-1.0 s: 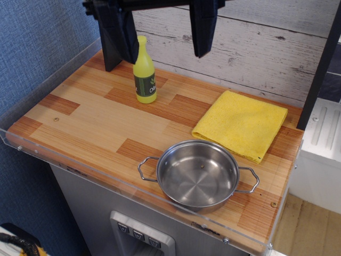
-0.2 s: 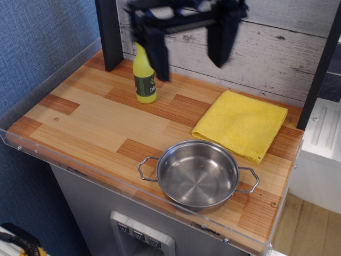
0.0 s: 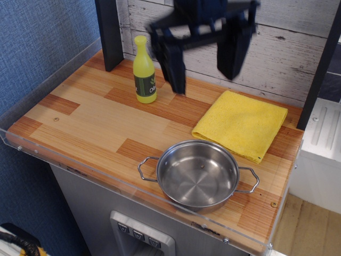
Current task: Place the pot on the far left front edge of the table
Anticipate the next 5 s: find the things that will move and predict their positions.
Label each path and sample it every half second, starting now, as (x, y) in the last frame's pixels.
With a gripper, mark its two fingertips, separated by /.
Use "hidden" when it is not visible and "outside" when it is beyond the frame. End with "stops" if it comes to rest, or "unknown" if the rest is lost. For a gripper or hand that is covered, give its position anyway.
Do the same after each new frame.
silver two-handled pot: (198, 177) (198, 177) (198, 177) (198, 177) (196, 177) (187, 170) (173, 157) (128, 130) (83, 106) (70, 96) (72, 102)
black robot gripper: (181, 94)/(231, 79) (188, 141)/(231, 122) (194, 159)/(231, 136) (200, 170)/(234, 148) (207, 173)/(231, 157) (208, 159)/(220, 151) (202, 143)/(209, 140) (158, 119)/(166, 115) (115, 97)/(124, 94) (99, 87)/(108, 85) (99, 92)/(107, 89)

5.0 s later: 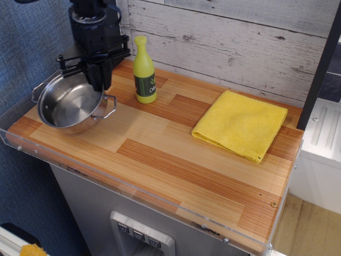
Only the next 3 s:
silver two-handled pot: (72, 102) (65, 111) (61, 121) stops
black robot gripper: (99, 92)/(107, 89) (91, 102)/(99, 99) (85, 113)/(99, 105) (85, 99)/(108, 87) (85, 85)/(118, 69) (117, 70)/(157, 56) (150, 61)/(192, 49)

